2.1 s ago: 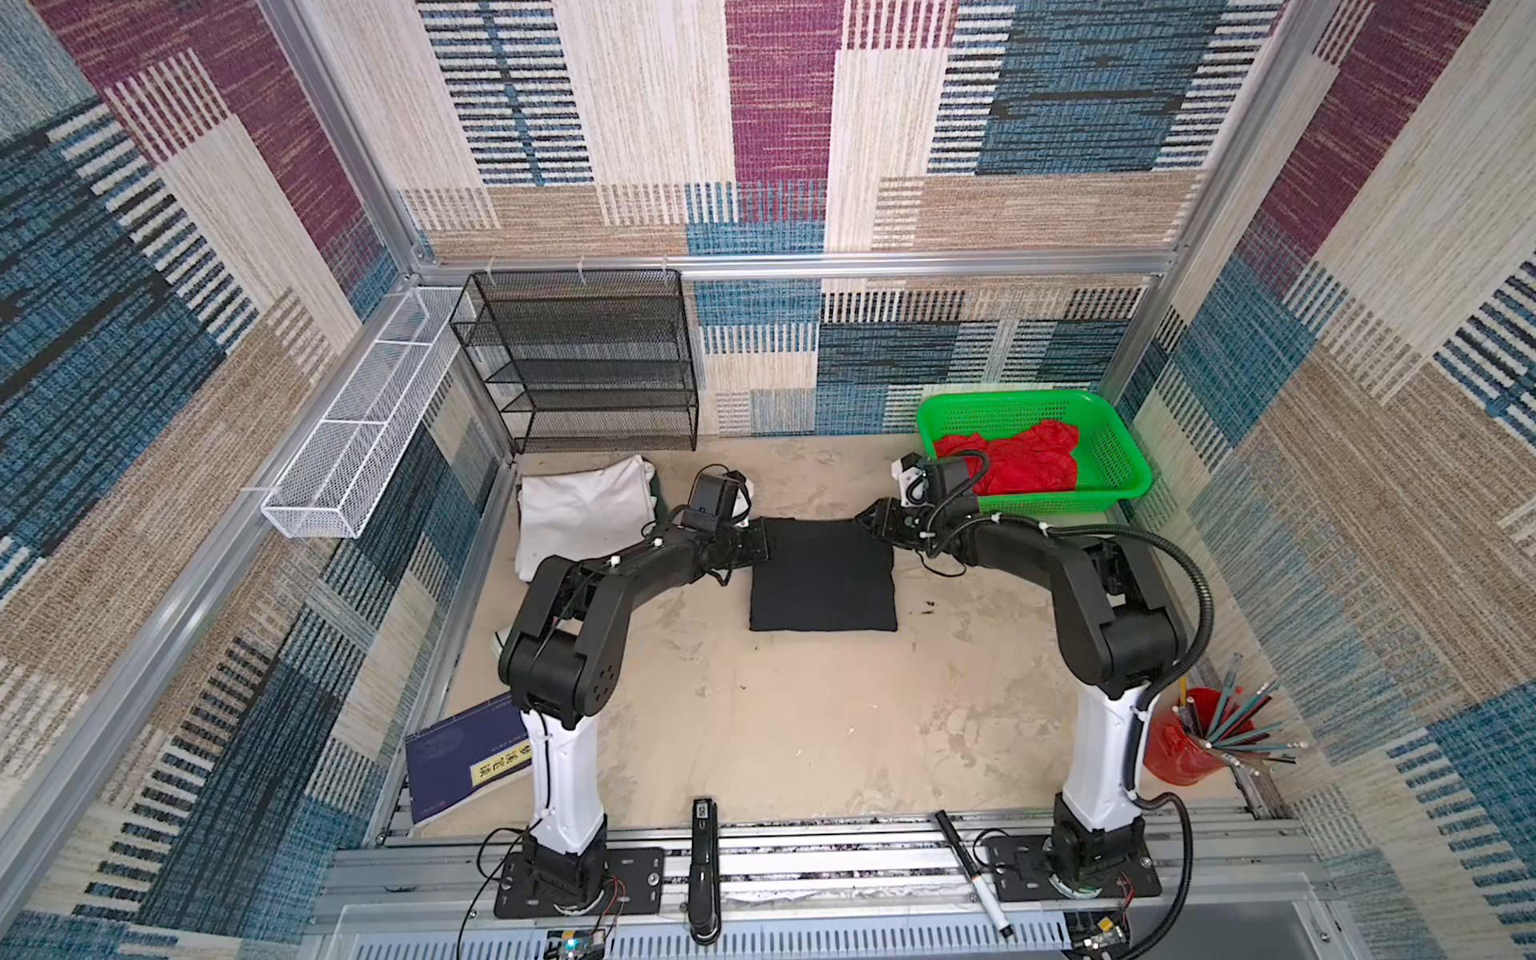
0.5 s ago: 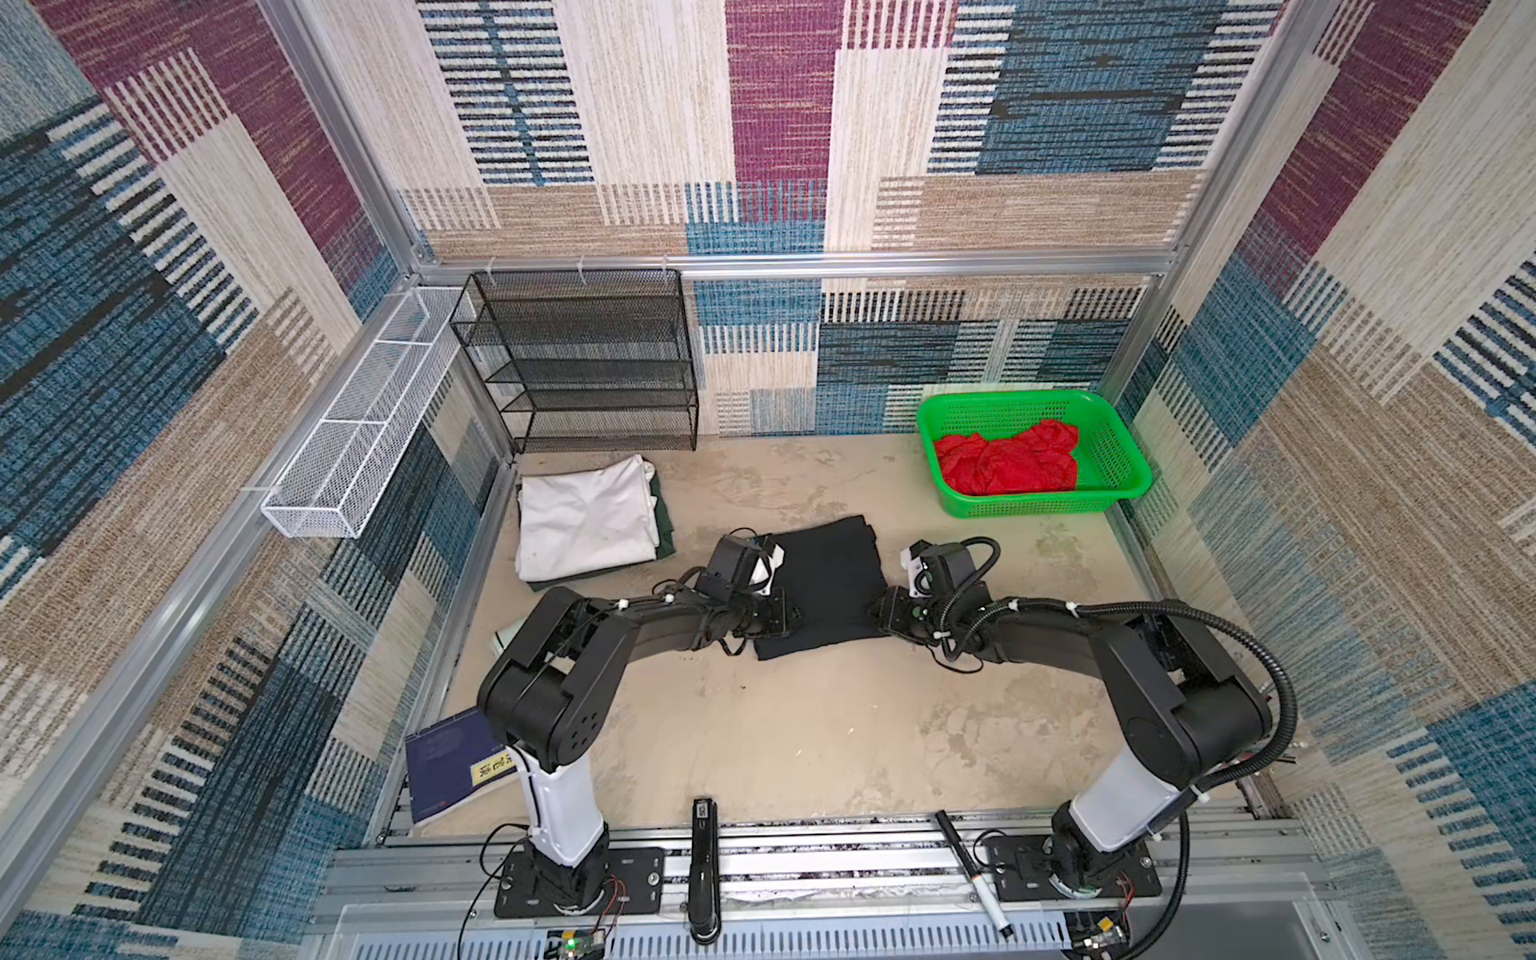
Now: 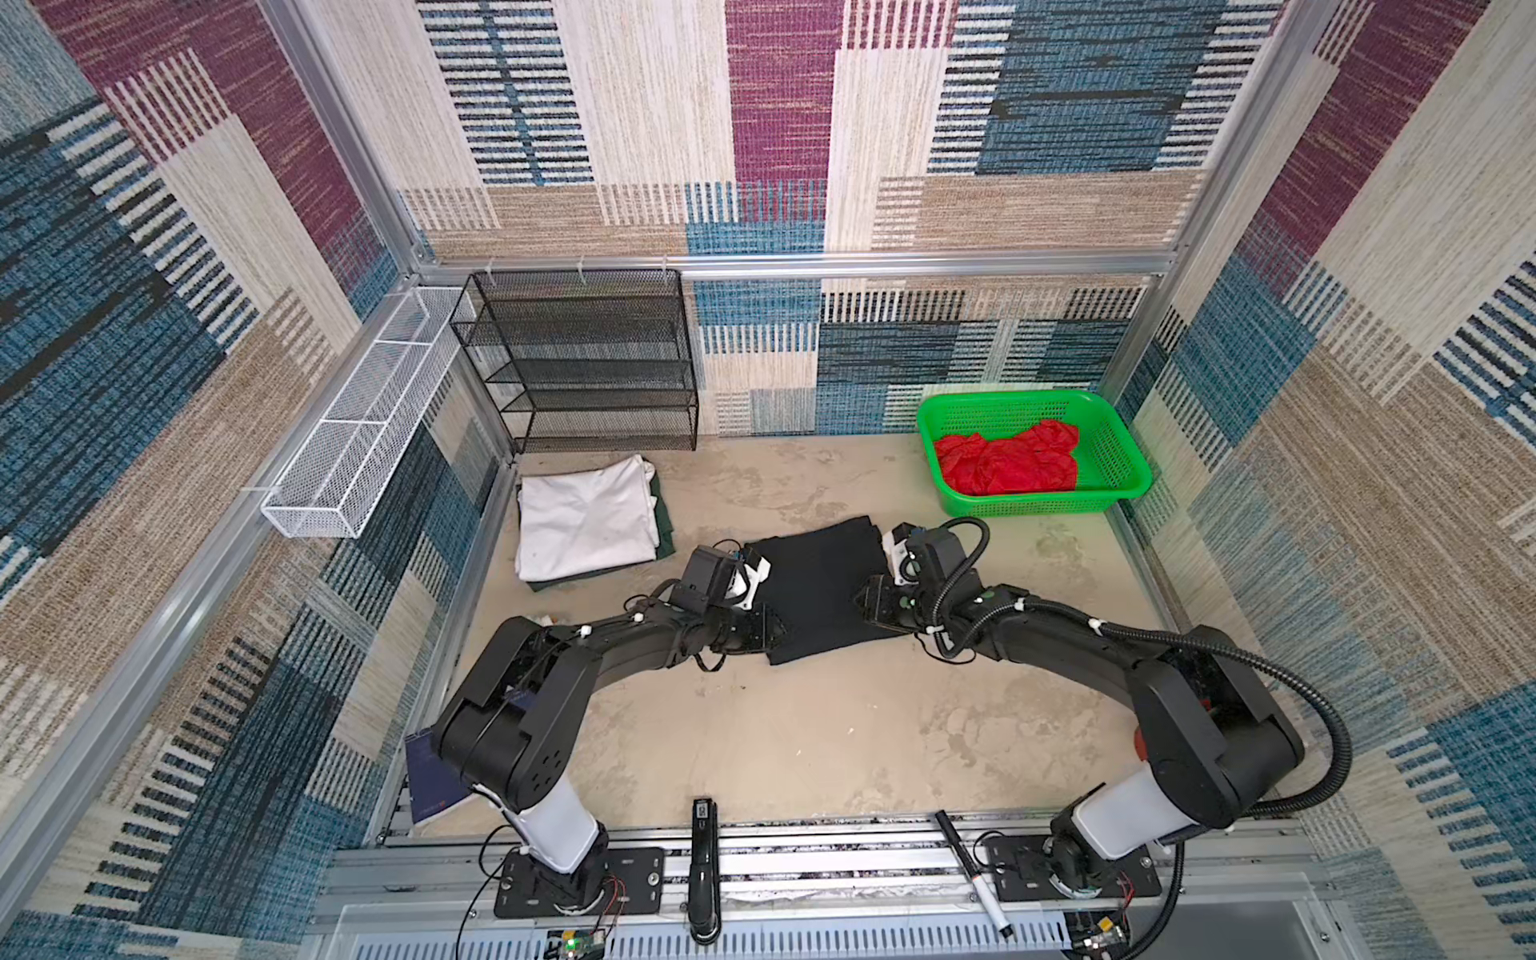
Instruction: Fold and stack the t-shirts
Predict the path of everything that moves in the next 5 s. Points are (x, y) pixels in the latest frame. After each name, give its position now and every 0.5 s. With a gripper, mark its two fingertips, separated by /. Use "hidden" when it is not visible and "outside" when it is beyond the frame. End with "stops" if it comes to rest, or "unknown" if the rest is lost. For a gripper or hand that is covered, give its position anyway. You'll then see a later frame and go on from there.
folded black t-shirt: (821, 588) (822, 595) (826, 600) (826, 600) (826, 599) (817, 590) (783, 566) (717, 539) (670, 512) (646, 493) (623, 490)
left gripper: (775, 629)/(775, 641) (770, 624)/(769, 638) (762, 589)/(757, 608) (754, 592)/(749, 614) (757, 591)/(753, 610) (756, 573)/(754, 585) (737, 516)/(734, 528) (699, 472)/(697, 484) (658, 449)/(658, 458) (633, 438)/(633, 447) (607, 432)/(607, 442)
right gripper: (864, 595)/(866, 610) (826, 607)/(829, 622) (834, 581)/(836, 603) (867, 546)/(870, 565) (871, 559)/(874, 580) (868, 556)/(876, 584) (855, 560)/(882, 604) (834, 586)/(872, 633) (809, 597)/(853, 642) (798, 606)/(843, 649) (794, 613)/(838, 654)

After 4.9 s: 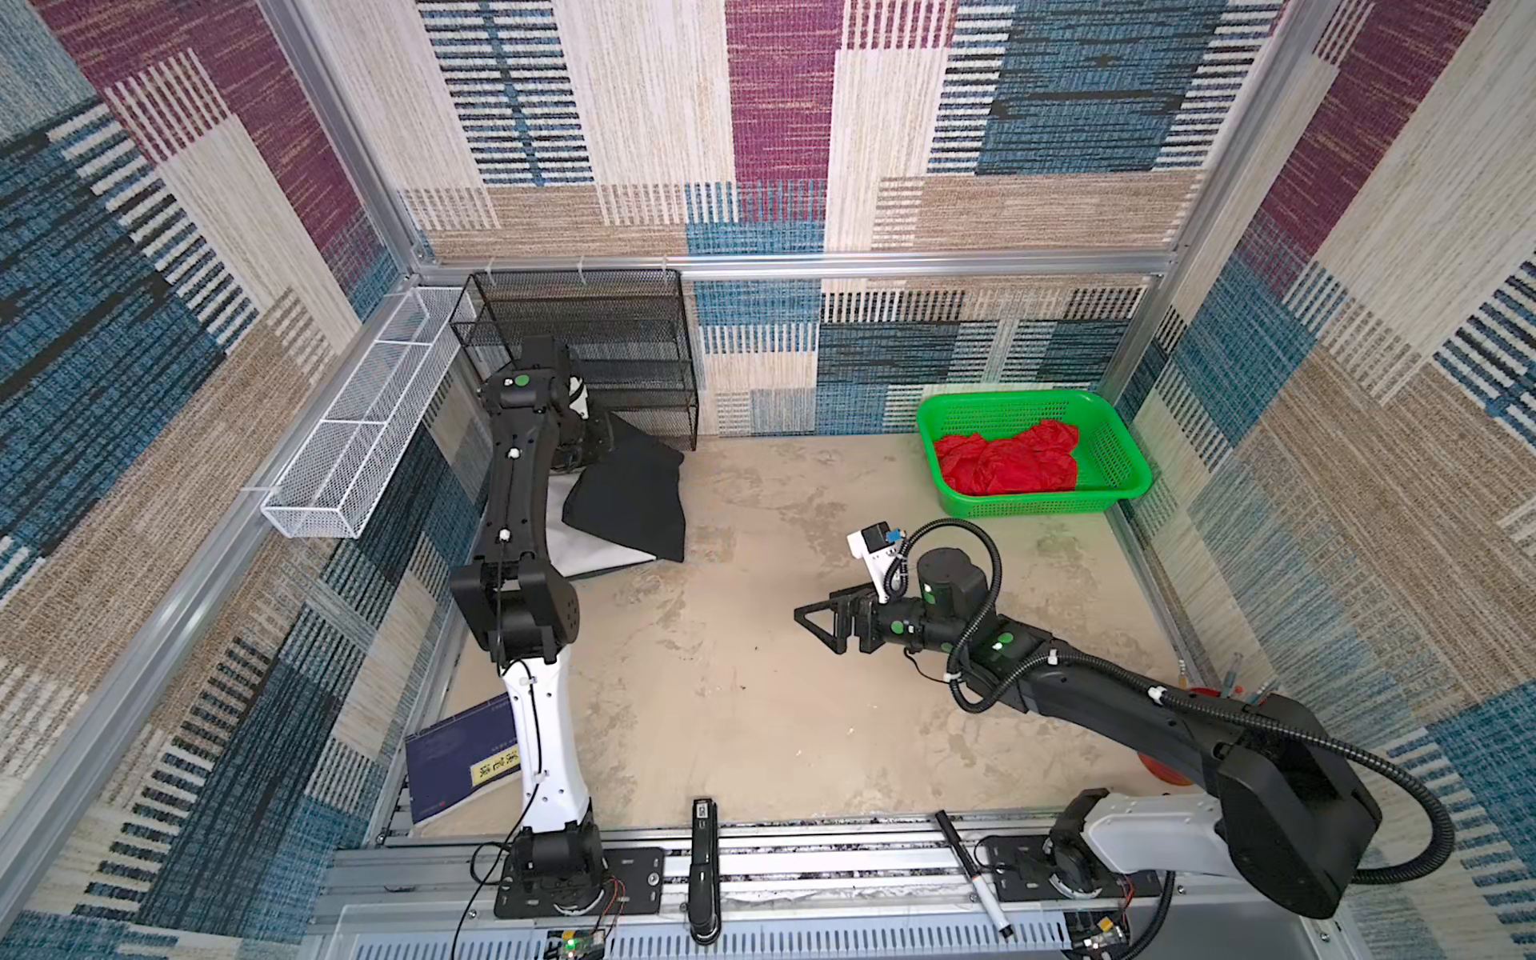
folded black t-shirt: (626, 490) (612, 490) (598, 492) (593, 506) (588, 509) stops
left gripper: (612, 432)/(612, 442) (588, 432)/(588, 442) (566, 439)/(566, 449) (550, 463)/(550, 473) (540, 473)/(540, 482) (535, 470)/(535, 480) (545, 462)/(541, 478) (568, 456)/(562, 475) (623, 440)/(620, 461) (643, 458)/(638, 473) (653, 470)/(648, 485)
right gripper: (794, 612)/(838, 653) (794, 619)/(838, 658) (785, 619)/(828, 655) (775, 619)/(816, 650) (770, 624)/(811, 653) (766, 629)/(806, 655) (750, 627)/(790, 647) (747, 629)/(788, 649) (751, 629)/(791, 650) (754, 634)/(797, 655) (761, 636)/(802, 660)

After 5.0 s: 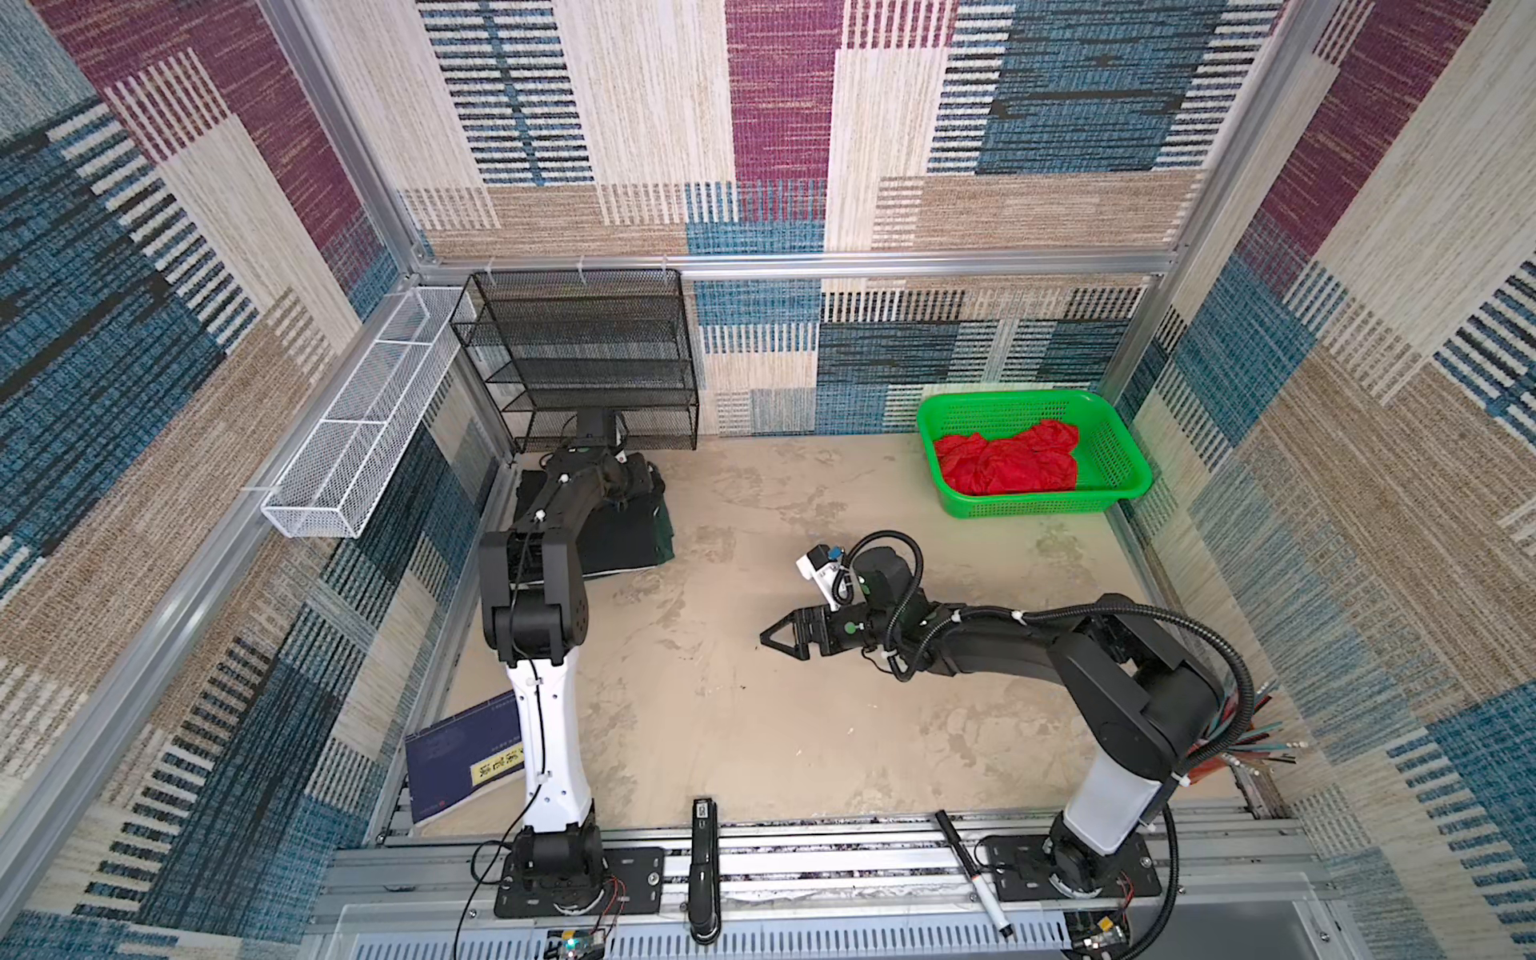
left gripper: (653, 470)/(648, 485) (641, 494)/(634, 514) (619, 496)/(616, 520) (563, 512)/(556, 536) (555, 503)/(554, 527) (668, 588)/(668, 619) (646, 610)/(655, 648) (653, 590)/(658, 631) (646, 586)/(653, 631) (644, 579)/(650, 624) (643, 574)/(648, 619)
right gripper: (761, 636)/(802, 660) (775, 638)/(818, 667) (781, 642)/(824, 671) (775, 634)/(818, 662) (782, 629)/(826, 660) (910, 581)/(920, 622) (998, 590)/(986, 638) (994, 578)/(984, 629) (1001, 562)/(989, 614) (994, 557)/(986, 610) (989, 554)/(984, 607)

